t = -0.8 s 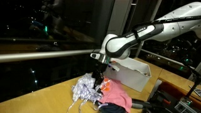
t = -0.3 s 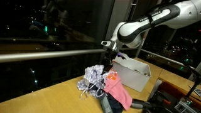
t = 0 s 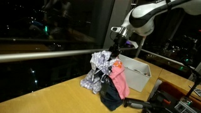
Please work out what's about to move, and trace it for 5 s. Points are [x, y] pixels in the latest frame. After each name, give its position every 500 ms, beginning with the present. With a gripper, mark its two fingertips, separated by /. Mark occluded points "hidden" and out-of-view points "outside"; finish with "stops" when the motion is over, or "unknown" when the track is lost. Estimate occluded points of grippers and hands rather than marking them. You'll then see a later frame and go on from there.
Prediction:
purple and white patterned garment: [97, 70] [109, 44] [121, 27] [139, 21] [134, 25] [132, 31] [129, 39] [125, 52] [119, 62] stops
pink garment with orange print: [119, 78] [126, 52] [140, 29] [154, 27] [150, 31] [148, 38] [145, 48] [138, 62] [136, 68] stops
dark navy garment: [110, 91] [112, 63] [124, 38] [140, 37] [136, 41] [134, 49] [132, 56] [127, 63] [127, 67] stops
gripper: [108, 60]/[109, 61] [120, 34]/[120, 34] [136, 10]/[137, 10] [149, 10]/[150, 10] [145, 13]/[145, 13] [141, 20]/[142, 20] [140, 28]/[140, 28] [139, 28]/[141, 28] stops

